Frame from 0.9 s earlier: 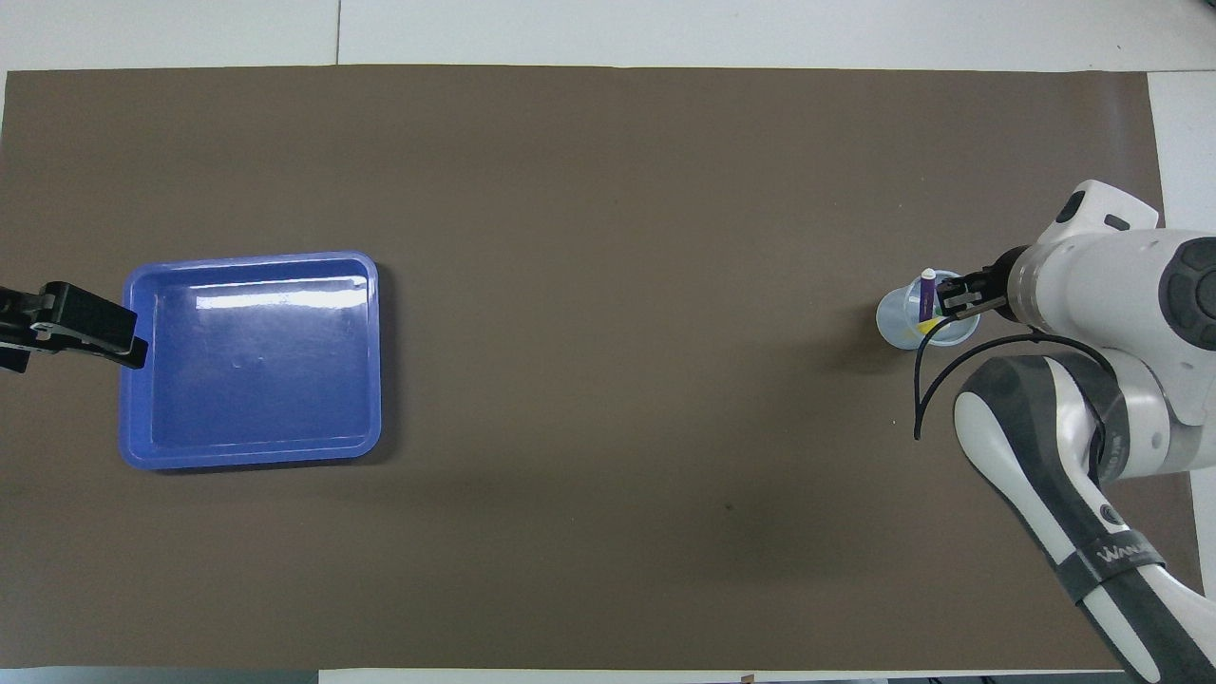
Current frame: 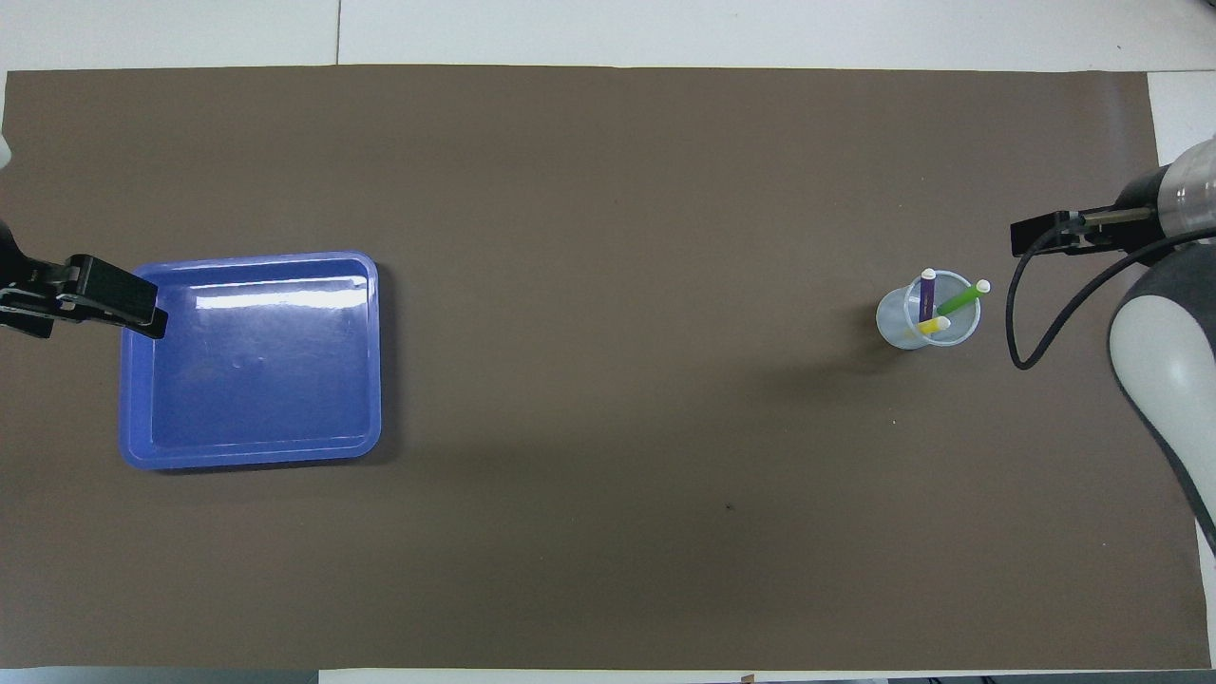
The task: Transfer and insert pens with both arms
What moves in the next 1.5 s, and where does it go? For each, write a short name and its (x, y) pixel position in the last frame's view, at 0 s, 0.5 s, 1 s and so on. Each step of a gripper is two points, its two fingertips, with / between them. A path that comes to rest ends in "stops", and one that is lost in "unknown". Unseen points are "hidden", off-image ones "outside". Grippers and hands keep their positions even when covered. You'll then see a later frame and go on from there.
robot's right gripper: (1121, 238)/(1022, 245) (1150, 285)/(1043, 284) (1145, 293)/(1040, 291) (1141, 293)/(1035, 292)

